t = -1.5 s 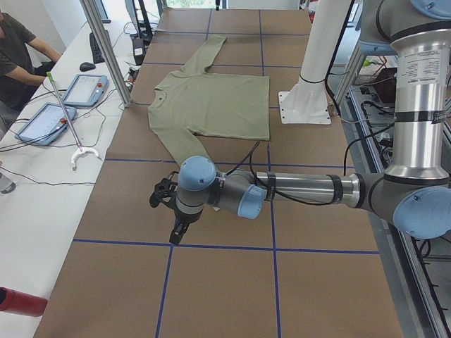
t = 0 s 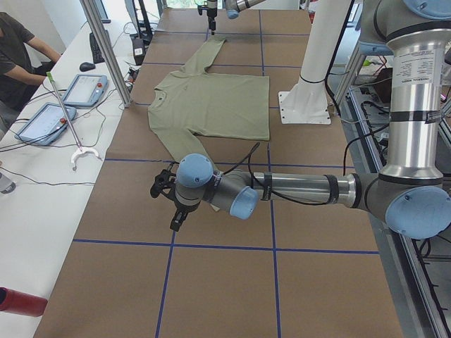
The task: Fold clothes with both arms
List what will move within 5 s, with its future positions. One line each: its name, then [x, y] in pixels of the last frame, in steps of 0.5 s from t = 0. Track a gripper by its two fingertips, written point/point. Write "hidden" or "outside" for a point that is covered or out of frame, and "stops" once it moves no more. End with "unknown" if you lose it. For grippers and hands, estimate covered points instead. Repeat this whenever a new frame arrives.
robot's right gripper: [213, 36]/[211, 30] [216, 37]/[213, 31] [216, 37]/[214, 33] [216, 38]/[214, 34] [216, 38]/[214, 35] [216, 38]/[215, 37] [217, 36]/[217, 36] [208, 34]/[208, 33] [191, 41]/[191, 41] [180, 59]/[180, 59] [180, 82]/[180, 82]

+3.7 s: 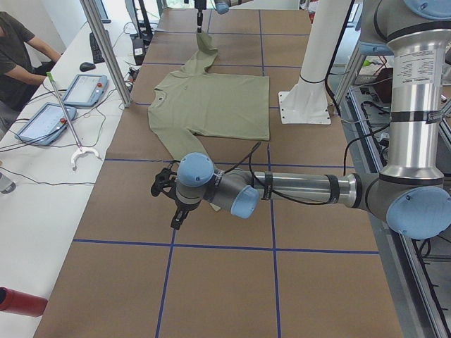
robot's left gripper: [178, 223]/[190, 201] [179, 221]/[191, 199] [179, 221]/[191, 199] [178, 221]/[190, 199] [178, 221]/[190, 198] [178, 220]/[190, 198] [178, 221]/[190, 198] [178, 221]/[190, 198] [177, 220]/[189, 197] [180, 207]/[186, 184] [201, 197]/[201, 175]
robot's right gripper: [201, 34]/[201, 34] [185, 49]/[185, 49] [178, 68]/[179, 68] [182, 89]/[182, 89] [188, 99]/[188, 99] [188, 103]/[188, 103] [184, 110]/[184, 109] [182, 114]/[182, 113] [181, 115]/[182, 109] [190, 106]/[192, 99] [198, 83]/[201, 76]

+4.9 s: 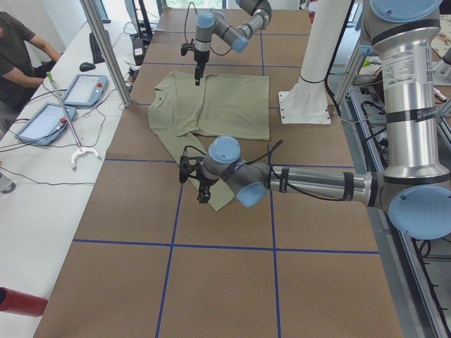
robot's left gripper: [198, 199]/[199, 177] [219, 190]/[215, 171] [229, 203]/[224, 186] [227, 210]/[221, 193] [226, 210]/[221, 195] stops
robot's right gripper: [197, 87]/[201, 79] [205, 63]/[209, 57] [208, 58]/[212, 52] [209, 57]/[212, 51] stops

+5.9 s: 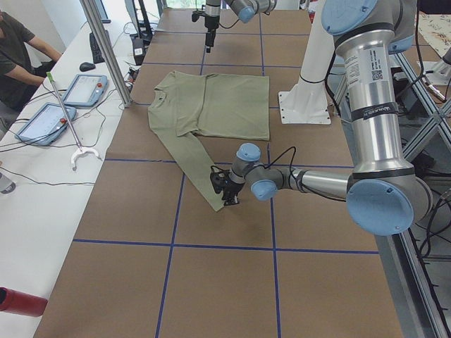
olive green long-sleeved shirt: [206, 118] [206, 117] [206, 117] [207, 115] [207, 112] [208, 110] [208, 107] stops
robot's left gripper: [226, 206]/[223, 199] [226, 203]/[225, 201] [227, 190]/[227, 189] [223, 159]/[223, 159] [211, 127]/[211, 126] [197, 97]/[196, 97] [187, 72]/[186, 71] [201, 59]/[201, 59] [202, 58]/[201, 58] [205, 61]/[204, 61] [208, 65]/[208, 65]
robot's right gripper: [208, 54]/[212, 48] [209, 53]/[212, 48] [209, 53]/[213, 47] [213, 52]/[216, 46] [217, 50]/[220, 44] [222, 48]/[225, 42] stops

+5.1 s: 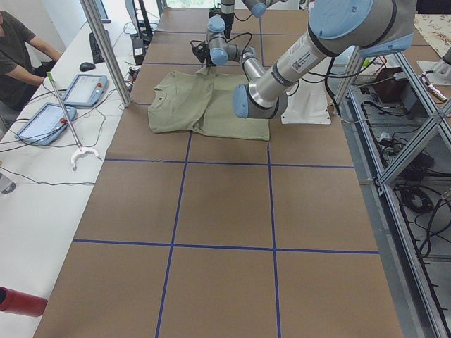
robot's left gripper: [208, 66]/[208, 66] [211, 70]/[210, 69] [213, 73]/[207, 62] [210, 84]/[204, 72] [210, 90]/[204, 78] [215, 88]/[209, 76] [215, 85]/[210, 72] [215, 85]/[210, 72] [215, 82]/[209, 69] [217, 73]/[213, 60] [219, 66]/[214, 53]

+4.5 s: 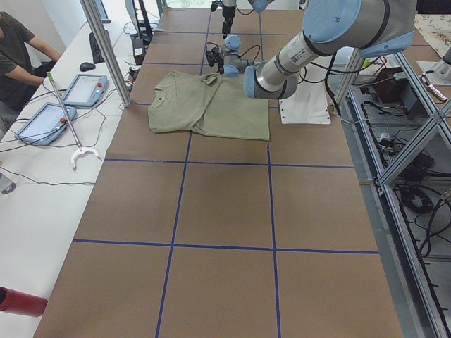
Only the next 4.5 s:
robot's left gripper: [218, 72]/[213, 59] [219, 66]/[214, 53] [213, 67]/[209, 53] [222, 77]/[218, 63] [233, 92]/[232, 76] [239, 100]/[238, 84] [241, 99]/[240, 83] [242, 97]/[241, 80] stops
robot's right gripper: [225, 40]/[229, 34] [226, 38]/[230, 33] [228, 36]/[232, 30] [231, 36]/[235, 31] [241, 53]/[244, 47] [256, 70]/[259, 64] [261, 81]/[263, 73] [264, 83]/[265, 75] stops

